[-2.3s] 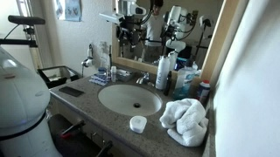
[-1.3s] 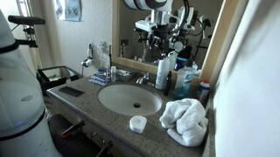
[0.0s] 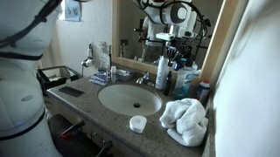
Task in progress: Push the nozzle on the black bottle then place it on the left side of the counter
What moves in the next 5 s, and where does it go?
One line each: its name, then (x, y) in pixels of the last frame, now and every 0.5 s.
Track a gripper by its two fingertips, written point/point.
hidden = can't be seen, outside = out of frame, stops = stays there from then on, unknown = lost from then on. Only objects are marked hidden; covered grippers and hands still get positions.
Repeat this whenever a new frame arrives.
gripper: (171, 67)/(169, 66) (171, 69)/(170, 68) (171, 70)/(171, 70) (171, 71)/(171, 71) (171, 71)/(171, 71) (171, 71)/(171, 71) (171, 71)/(171, 71) (172, 70)/(171, 70) (172, 70)/(172, 70) stops

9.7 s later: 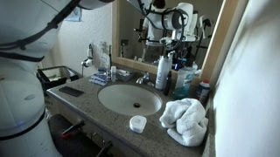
gripper: (173, 69)/(173, 69) (172, 71)/(172, 71) (172, 71)/(172, 71) (173, 71)/(173, 71) (173, 71)/(173, 71) (172, 72)/(172, 72) (173, 72)/(173, 72) (172, 71)/(172, 71) (171, 71)/(172, 69) (171, 69)/(172, 66) (169, 74)/(170, 70)

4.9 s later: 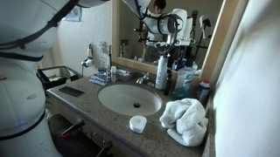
black spray bottle: (168, 84) (168, 84) (168, 84) (169, 80) (169, 72) (163, 68) (146, 65) (129, 66) (117, 65) (109, 65) (103, 68)
gripper: (169, 73)/(170, 70) (168, 76)/(169, 74) (168, 76)/(168, 75) (169, 72)/(170, 71) (171, 63)/(172, 62) (165, 57)/(166, 57) (146, 53)/(146, 53) (129, 56)/(128, 55) (119, 56)/(117, 55) (111, 56)/(108, 55) (107, 58)/(104, 57)

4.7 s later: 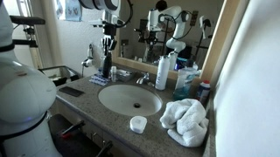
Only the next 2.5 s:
black spray bottle: (107, 65) (101, 69) (96, 72) (95, 74) (94, 77) (94, 77)
gripper: (109, 56)/(106, 56) (105, 59)/(103, 58) (98, 64)/(95, 63) (96, 66)/(94, 65) (99, 66)/(92, 63) (103, 62)/(95, 59)

